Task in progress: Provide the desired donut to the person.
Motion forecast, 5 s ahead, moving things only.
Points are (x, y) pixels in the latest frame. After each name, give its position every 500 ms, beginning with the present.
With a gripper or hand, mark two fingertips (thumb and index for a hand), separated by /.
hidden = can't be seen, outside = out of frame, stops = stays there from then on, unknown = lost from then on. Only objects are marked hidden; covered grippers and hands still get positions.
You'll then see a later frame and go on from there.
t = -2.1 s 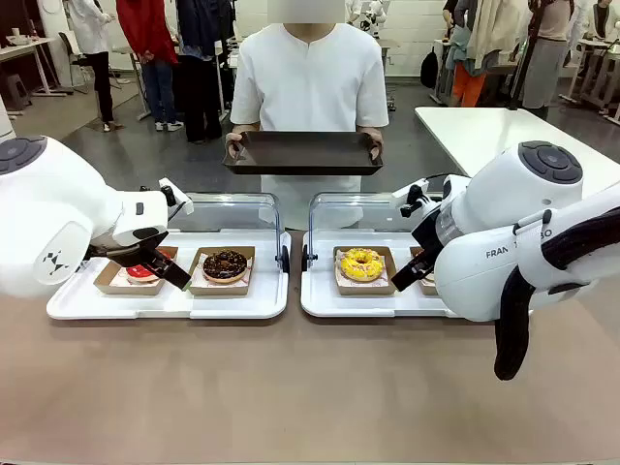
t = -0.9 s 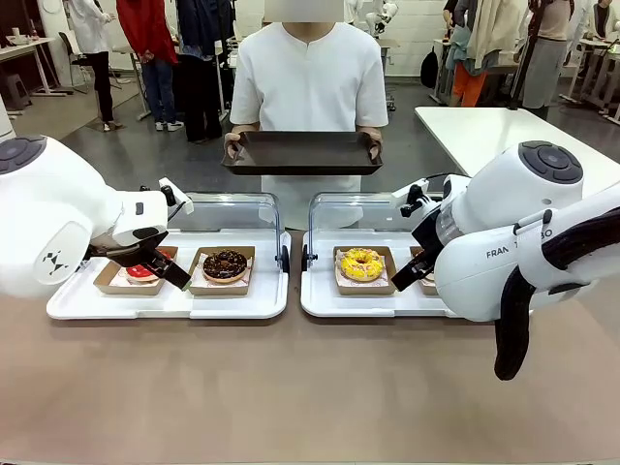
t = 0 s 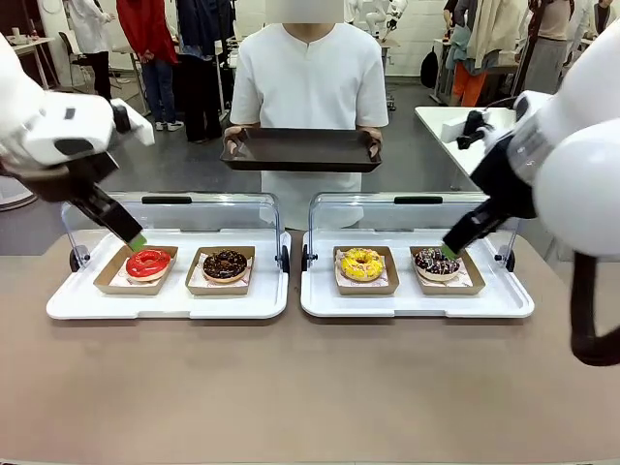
black serving tray: (301, 149) (301, 150) (301, 150) (300, 150) (299, 149) (298, 148) (296, 147) (289, 146) (286, 144) stops
hand on the left: (241, 130)/(233, 152) (240, 131)/(233, 152) (240, 131)/(233, 153) (240, 132)/(232, 153) (241, 132)/(231, 153) (242, 133)/(231, 152) (238, 132)/(228, 152) (233, 131)/(223, 152) (232, 128)/(221, 149) (231, 125)/(219, 147) (229, 125)/(216, 148)
hand on the right: (365, 131)/(372, 154) (365, 130)/(372, 154) (365, 130)/(371, 154) (365, 130)/(371, 154) (365, 130)/(370, 153) (365, 130)/(369, 152) (364, 130)/(367, 151) (374, 114)/(378, 144) (366, 131)/(371, 162) (358, 149)/(364, 180) (355, 154)/(360, 187)
robot's left gripper: (140, 246)/(105, 219) (131, 226)/(94, 199) (132, 228)/(96, 201) (77, 201)/(87, 180) outside/(10, 161) outside outside outside stops
robot's right gripper: (489, 228)/(449, 253) (515, 225)/(473, 254) (511, 224)/(470, 253) (548, 196)/(548, 221) (599, 185)/outside outside outside outside stops

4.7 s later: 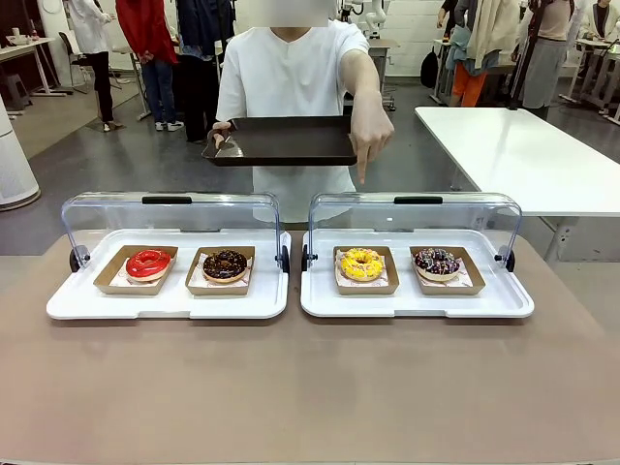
black serving tray: (283, 141) (280, 145) (279, 147) (287, 146) (292, 146) stops
hand on the right: (356, 152)/(361, 184) (354, 156)/(360, 188) (352, 158)/(357, 191) (351, 154)/(356, 187) (358, 156)/(357, 185) (365, 160)/(355, 184) stops
robot's right gripper: outside outside outside outside (487, 199)/(513, 218) (438, 258)/(464, 288) (428, 268)/(449, 305) (426, 268)/(449, 305) (426, 268)/(448, 305) (403, 269)/(404, 301) (393, 267)/(393, 297)

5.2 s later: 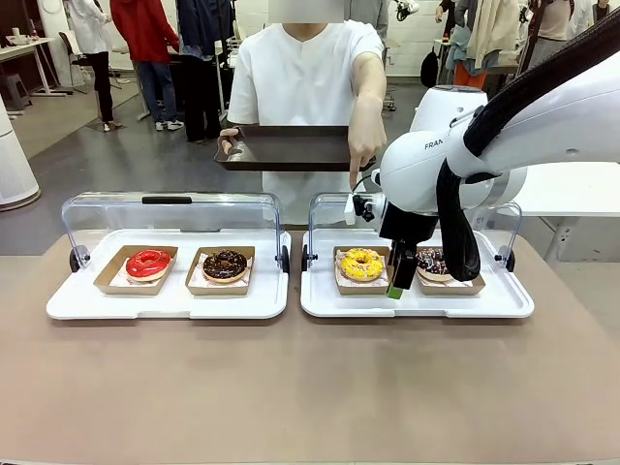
hand on the right: (362, 165)/(353, 190) (361, 166)/(352, 191) (361, 167)/(352, 192) (363, 168)/(354, 192) (364, 146)/(371, 167) (364, 124)/(388, 142) (363, 127)/(381, 147) (363, 137)/(369, 158) stops
robot's right gripper: (393, 267)/(393, 298) (391, 273)/(392, 303) (385, 274)/(388, 304) (387, 272)/(390, 301) (384, 272)/(386, 301) (386, 273)/(389, 301) (386, 287)/(387, 296) (386, 291)/(386, 293) (383, 289)/(383, 290) (383, 293)/(383, 294) (392, 296)/(392, 297)

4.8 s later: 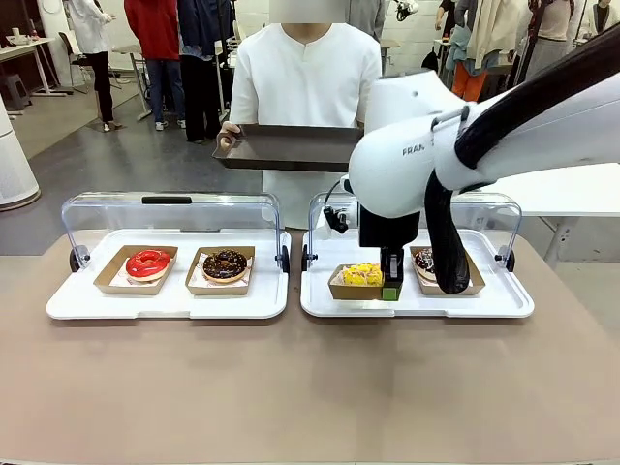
yellow donut in a cardboard box: (365, 282) (359, 246) (350, 210) (333, 176) (331, 175) (331, 175) (331, 175) (334, 156) (341, 144) (349, 146) (354, 151)
black serving tray: (294, 148) (294, 148) (294, 151) (296, 163) (292, 178) (292, 175) stops
hand on the left: (239, 130)/(225, 149) (239, 129)/(224, 149) (237, 131)/(222, 151) (230, 141)/(214, 162) (223, 154)/(207, 174) (222, 150)/(206, 171) stops
hand on the right: (363, 134)/(368, 155) (363, 134)/(368, 155) (367, 135)/(371, 157) (382, 144)/(383, 166) (383, 157)/(385, 179) (383, 153)/(385, 178) stops
robot's right gripper: (389, 298)/(389, 299) (394, 284)/(394, 285) (382, 220)/(382, 220) (363, 183)/(363, 183) (362, 182)/(363, 182) (362, 182)/(363, 182) (362, 182)/(363, 182) (363, 172)/(363, 173) (375, 138)/(375, 138) (373, 149)/(373, 149) (379, 157)/(379, 157)

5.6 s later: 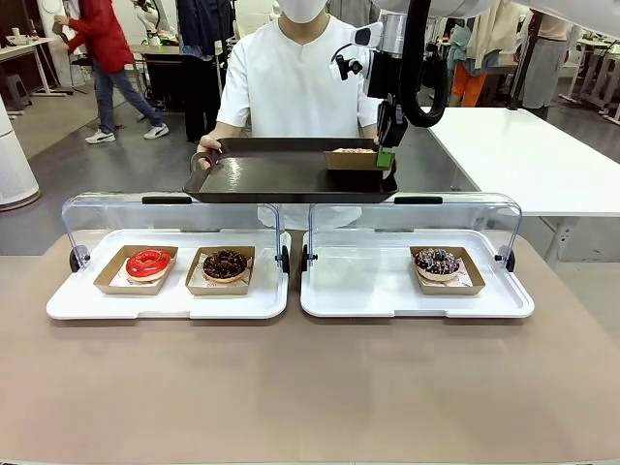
yellow donut in a cardboard box: (359, 160) (359, 165) (359, 170) (358, 172) (356, 172) (357, 165) (359, 150) (362, 150) (362, 157) stops
black serving tray: (292, 171) (292, 171) (292, 172) (291, 173) (289, 173) (292, 167) (301, 153) (310, 152) (312, 158) stops
hand on the left: (221, 146)/(205, 168) (220, 147)/(205, 168) (220, 147)/(205, 168) (218, 148)/(203, 169) (215, 149)/(199, 171) (217, 145)/(202, 166) (231, 135)/(219, 155) (247, 137)/(237, 154) (250, 140)/(241, 157) stops
hand on the right: (383, 148)/(386, 174) (382, 148)/(386, 174) (382, 148)/(386, 174) (379, 147)/(385, 173) (373, 145)/(385, 171) (372, 140)/(386, 164) (374, 131)/(384, 151) (376, 134)/(384, 153) (378, 141)/(385, 159) stops
robot's right gripper: (381, 165)/(381, 165) (379, 163)/(382, 169) (376, 160)/(381, 170) (375, 153)/(384, 168) (377, 151)/(386, 166) (411, 145)/(424, 165) (449, 172)/(463, 200) (449, 175)/(462, 203) (448, 175)/(461, 203) (447, 174)/(460, 202) (499, 140)/(507, 160)

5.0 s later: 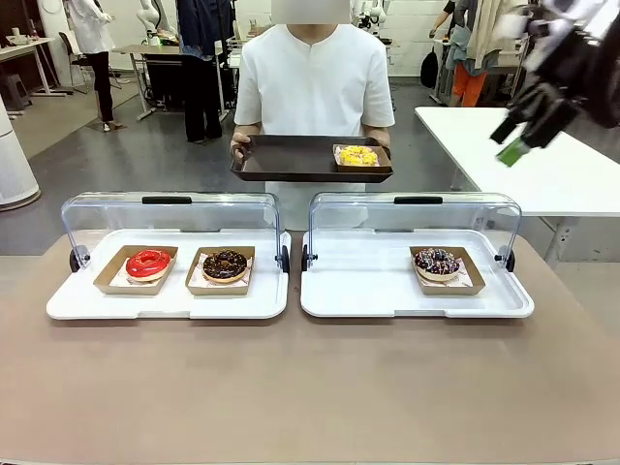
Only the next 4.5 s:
hand on the left: (249, 139)/(240, 161) (250, 139)/(240, 160) (249, 139)/(239, 160) (248, 139)/(239, 160) (222, 115)/(213, 136) (207, 137)/(197, 153) (211, 164)/(209, 195) (205, 176)/(215, 201) (201, 178)/(213, 201) (197, 177)/(211, 201)
hand on the right: (378, 141)/(385, 160) (378, 139)/(386, 159) (378, 139)/(386, 159) (379, 139)/(387, 159) (379, 138)/(387, 158) (377, 134)/(387, 155) (376, 130)/(385, 152) (373, 128)/(382, 150) (372, 130)/(381, 151) (369, 131)/(378, 153)
robot's left gripper: outside outside outside outside outside outside outside outside outside (1, 198)/(38, 161)
robot's right gripper: (499, 140)/(507, 160) (571, 136)/(593, 161) (605, 175)/outside (607, 170)/outside stops

